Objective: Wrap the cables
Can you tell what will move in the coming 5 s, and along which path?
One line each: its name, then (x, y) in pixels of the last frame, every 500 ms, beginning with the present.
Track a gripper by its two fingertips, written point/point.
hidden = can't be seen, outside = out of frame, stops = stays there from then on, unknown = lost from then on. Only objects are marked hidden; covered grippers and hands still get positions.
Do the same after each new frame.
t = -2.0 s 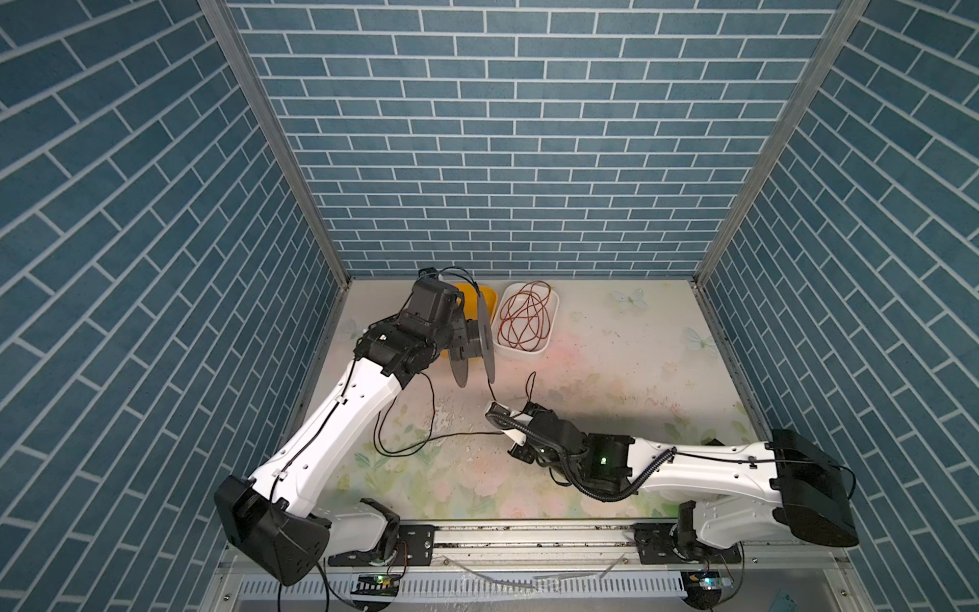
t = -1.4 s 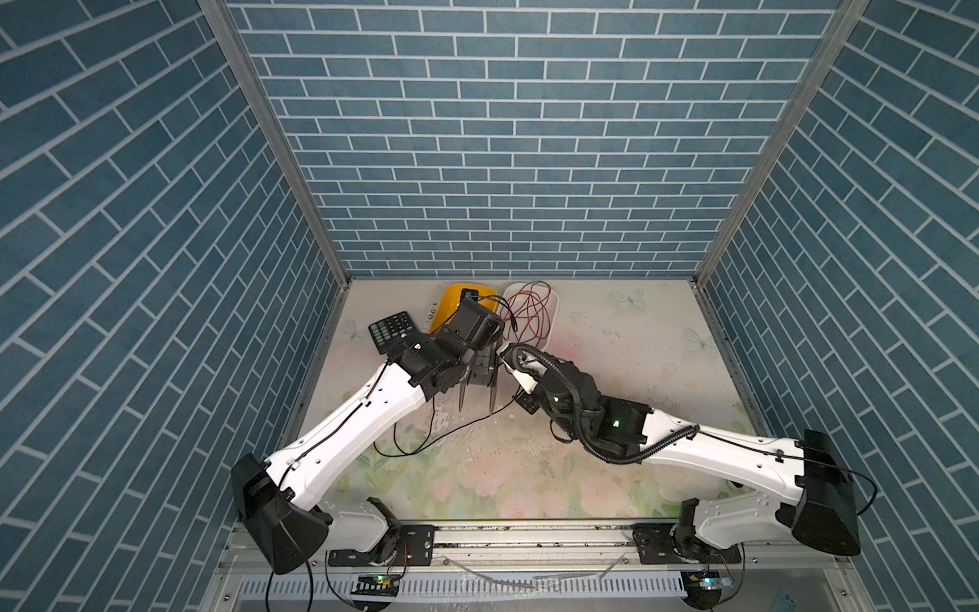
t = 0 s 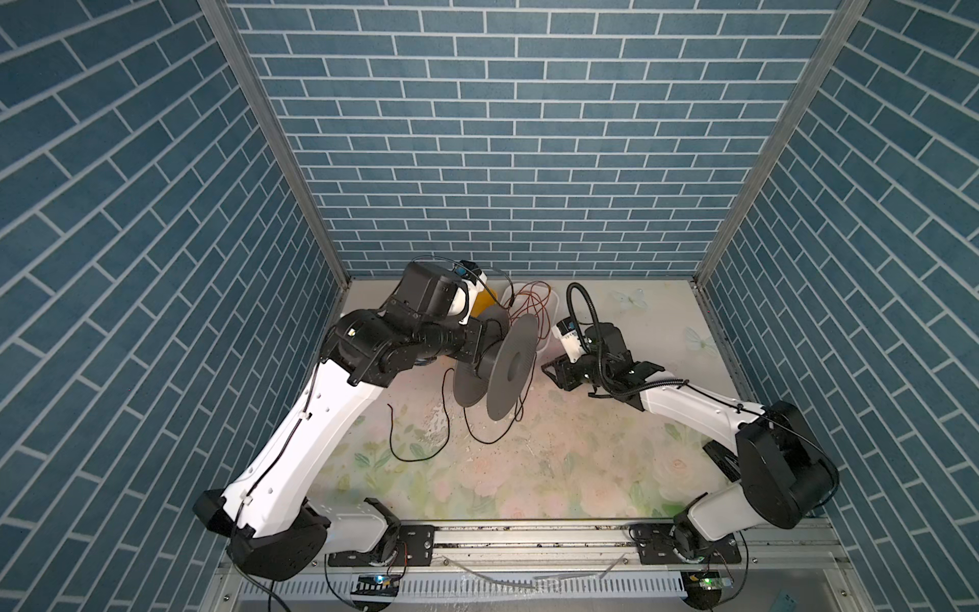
grey cable spool: (497, 363) (504, 363) (512, 360) (513, 346) (510, 327) (506, 308) (507, 308) (502, 308) (471, 312) (441, 315) (437, 318)
black cable: (462, 416) (469, 414) (473, 412) (471, 409) (463, 405) (456, 401) (456, 401) (465, 400) (512, 395) (558, 391) (570, 392)
robot's left gripper: (483, 332)/(486, 333) (491, 333)/(493, 334) (495, 324)/(497, 325) (491, 314)/(494, 314) (474, 289)/(477, 289) (482, 283)/(485, 282) (483, 285)/(486, 285) (476, 283)/(479, 283) (413, 284)/(416, 283) (398, 292)/(401, 292) (410, 303)/(414, 303)
robot's right gripper: (542, 368)/(555, 362) (539, 371)/(552, 362) (530, 366)/(542, 355) (543, 362)/(559, 354) (583, 377)/(609, 370) (539, 400)/(561, 384) (493, 370)/(508, 357) (485, 357)/(486, 357) (533, 362)/(533, 361) (650, 343)/(651, 343) (677, 357)/(689, 366)

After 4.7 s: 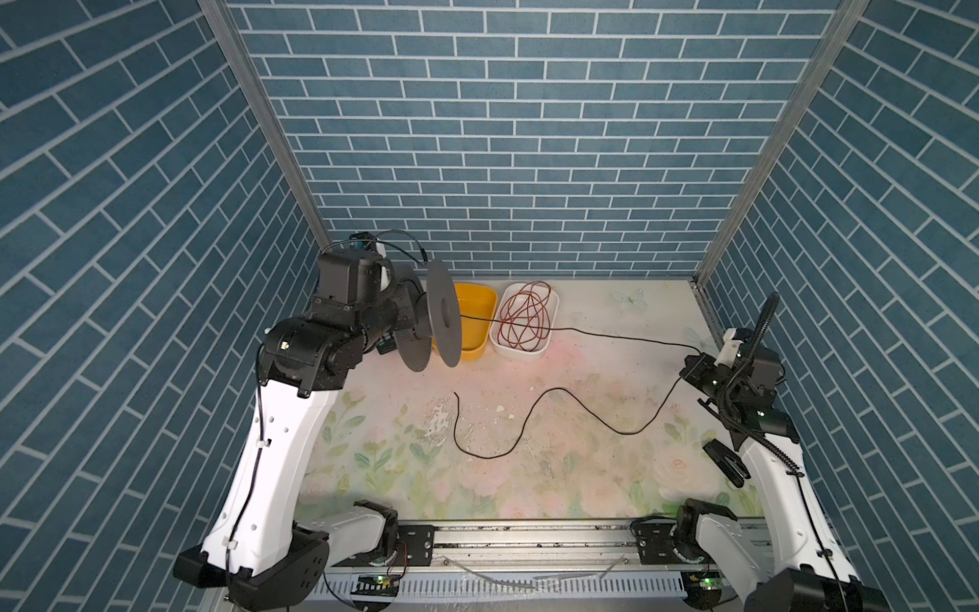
grey cable spool: (428, 317) (444, 319) (459, 322) (474, 324) (480, 320) (479, 320) (477, 318) (471, 321) (466, 334) (469, 348) (476, 358)
black cable: (577, 389) (565, 394) (554, 400) (543, 405) (528, 402) (533, 400) (535, 401) (533, 410) (523, 411) (520, 406) (526, 401)
robot's left gripper: (400, 296)/(404, 295) (425, 306)/(428, 306) (437, 306)/(440, 306) (450, 300)/(453, 300) (457, 295)/(460, 295) (459, 295)/(462, 295) (456, 296)/(459, 296) (448, 300)/(451, 300) (451, 315)/(454, 315) (451, 326)/(454, 327) (467, 334)/(470, 334)
robot's right gripper: (686, 358)/(687, 358) (667, 355)/(690, 369) (620, 351)/(648, 355) (555, 376)/(578, 360) (517, 390)/(536, 366) (508, 367)/(516, 359) (504, 388)/(504, 387) (461, 413)/(462, 412) (480, 367)/(481, 366) (505, 351)/(506, 350) (511, 335)/(512, 334)

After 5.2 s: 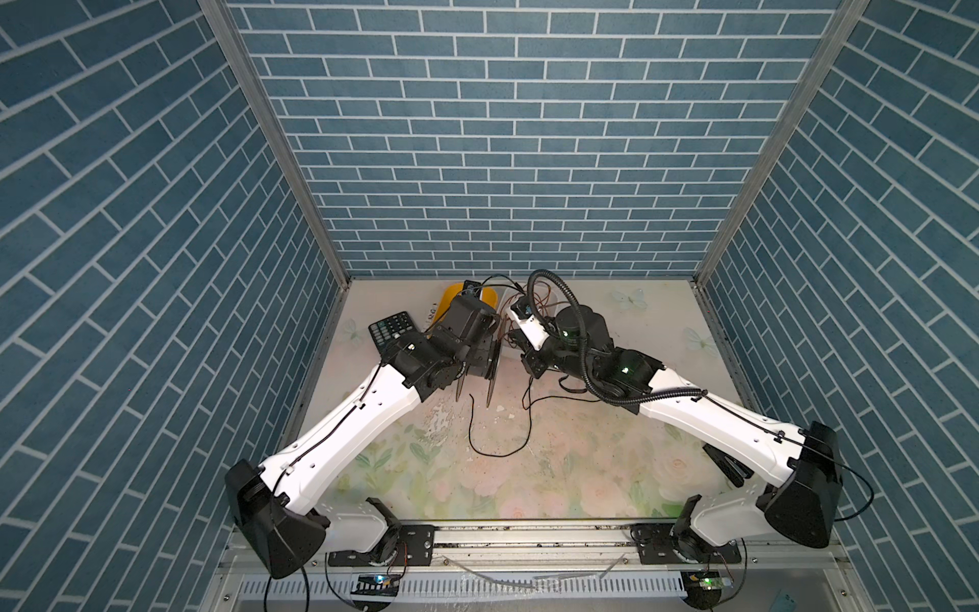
grey cable spool: (479, 361) (468, 375) (473, 355) (474, 351) (475, 347) (475, 342) (460, 328) (444, 338) (448, 349) (454, 358) (457, 369)
black cable: (529, 399) (541, 393) (529, 424) (533, 415) (536, 406) (538, 400) (529, 399) (525, 405) (522, 413) (531, 404) (538, 392)
robot's left gripper: (469, 334)/(472, 335) (463, 348)/(466, 349) (461, 327)/(464, 328) (466, 327)/(469, 328) (465, 317)/(468, 318) (463, 316)/(467, 317) (450, 294)/(453, 294) (440, 308)/(443, 308) (442, 321)/(445, 322) (447, 330)/(450, 331) (450, 341)/(453, 342)
robot's right gripper: (512, 333)/(513, 332) (527, 316)/(531, 313) (531, 356)/(550, 344) (540, 386)/(560, 365) (498, 421)/(513, 404) (485, 399)/(485, 399) (476, 428)/(477, 427) (493, 403)/(494, 402) (485, 374)/(486, 373) (511, 342)/(512, 341) (524, 323)/(524, 322)

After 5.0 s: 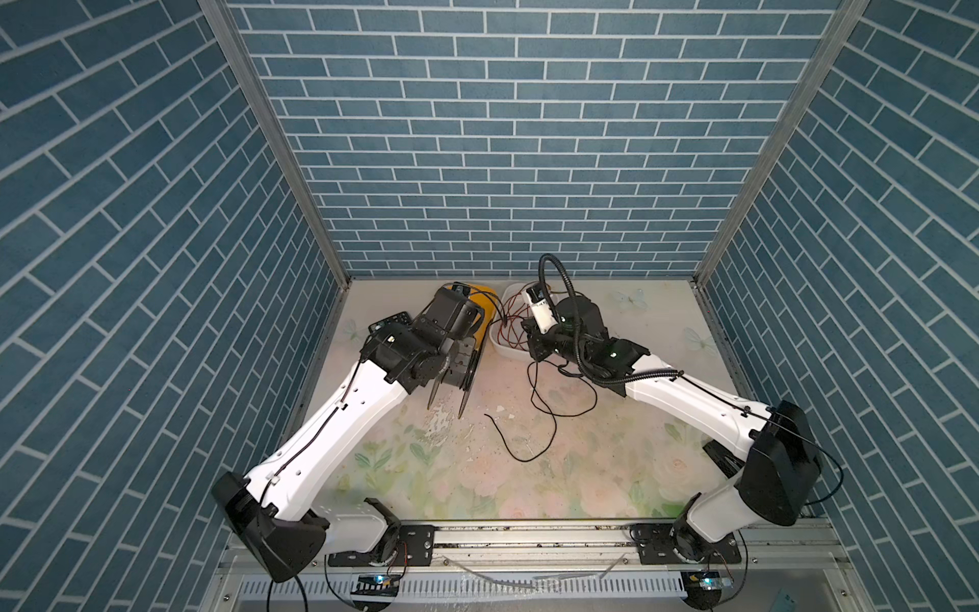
grey cable spool: (457, 369) (463, 373) (477, 350) (470, 331) (466, 317) (464, 313) (463, 312) (466, 308) (460, 310) (455, 315) (456, 326)
black cable: (538, 392) (545, 392) (543, 398) (536, 403) (534, 402) (533, 401) (534, 401) (533, 401) (510, 403) (501, 409) (498, 407)
robot's left gripper: (450, 341)/(453, 342) (454, 346)/(457, 347) (461, 323)/(464, 323) (450, 304)/(453, 304) (443, 288)/(446, 288) (443, 286)/(447, 286) (442, 286)/(445, 286) (445, 285)/(448, 285) (442, 293)/(445, 293) (438, 297)/(441, 297) (438, 302)/(441, 302)
robot's right gripper: (524, 323)/(524, 322) (538, 329)/(539, 329) (523, 347)/(524, 346) (496, 367)/(497, 366) (514, 419)/(519, 416) (522, 420)/(526, 417) (526, 426)/(534, 421) (531, 429)/(532, 428) (491, 415)/(492, 414) (472, 396)/(473, 395) (473, 375)/(474, 374)

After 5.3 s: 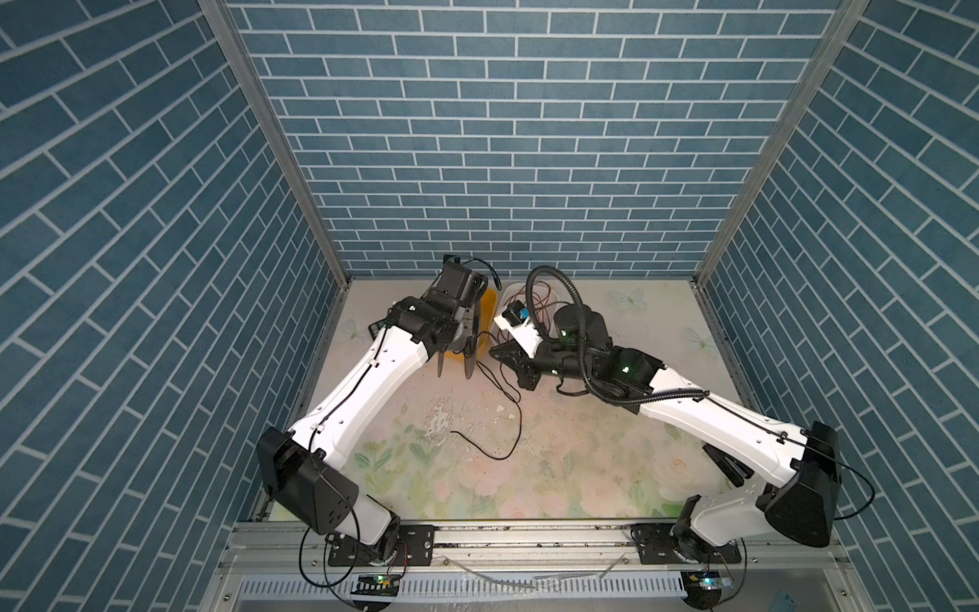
grey cable spool: (457, 332) (468, 354) (480, 368) (492, 363) (498, 354) (501, 347) (500, 339) (486, 329) (474, 320) (462, 338) (461, 350)
black cable: (499, 401) (506, 392) (509, 389) (510, 397) (504, 402) (502, 404) (501, 409) (498, 414) (489, 424) (502, 417) (508, 411)
robot's left gripper: (446, 311)/(449, 311) (455, 333)/(458, 334) (468, 334)/(470, 335) (478, 332)/(480, 332) (482, 321)/(485, 322) (481, 317)/(484, 317) (480, 313)/(482, 313) (465, 309)/(468, 308) (450, 302)/(453, 301) (437, 322)/(439, 321) (443, 331)/(445, 330)
robot's right gripper: (491, 352)/(492, 351) (522, 310)/(523, 309) (522, 337)/(522, 336) (536, 374)/(547, 368) (533, 376)/(547, 367) (525, 372)/(532, 367) (520, 367)/(521, 366) (512, 381)/(513, 381) (483, 405)/(484, 404) (487, 374)/(488, 373) (495, 361)/(495, 360)

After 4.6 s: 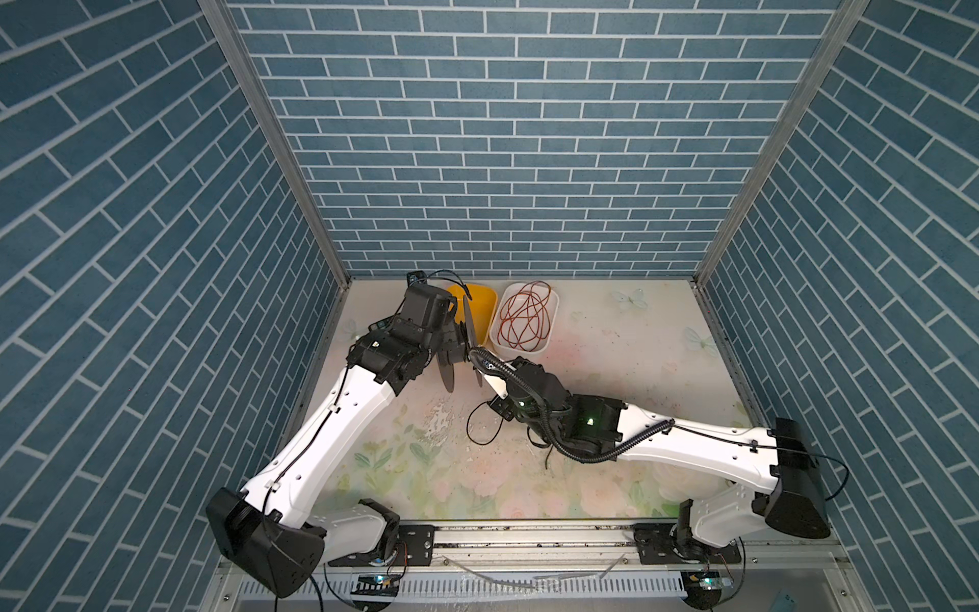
grey cable spool: (459, 343) (462, 352) (468, 360) (475, 367) (484, 353) (493, 339) (499, 326) (500, 319) stops
black cable: (506, 415) (508, 410) (514, 400) (527, 394) (525, 385) (523, 376) (522, 363) (533, 355) (522, 349) (516, 346) (513, 341)
robot's left gripper: (437, 324)/(439, 323) (444, 331)/(447, 331) (453, 336)/(456, 336) (463, 343)/(466, 343) (472, 337)/(475, 337) (477, 312)/(479, 313) (477, 292)/(480, 293) (474, 287)/(477, 288) stops
robot's right gripper: (490, 366)/(491, 365) (494, 360)/(495, 359) (489, 347)/(490, 346) (500, 330)/(503, 327) (516, 326)/(521, 323) (527, 356)/(545, 342) (534, 379)/(555, 359) (543, 393)/(563, 372) (521, 399)/(541, 374) (517, 387)/(537, 366) (515, 378)/(524, 368)

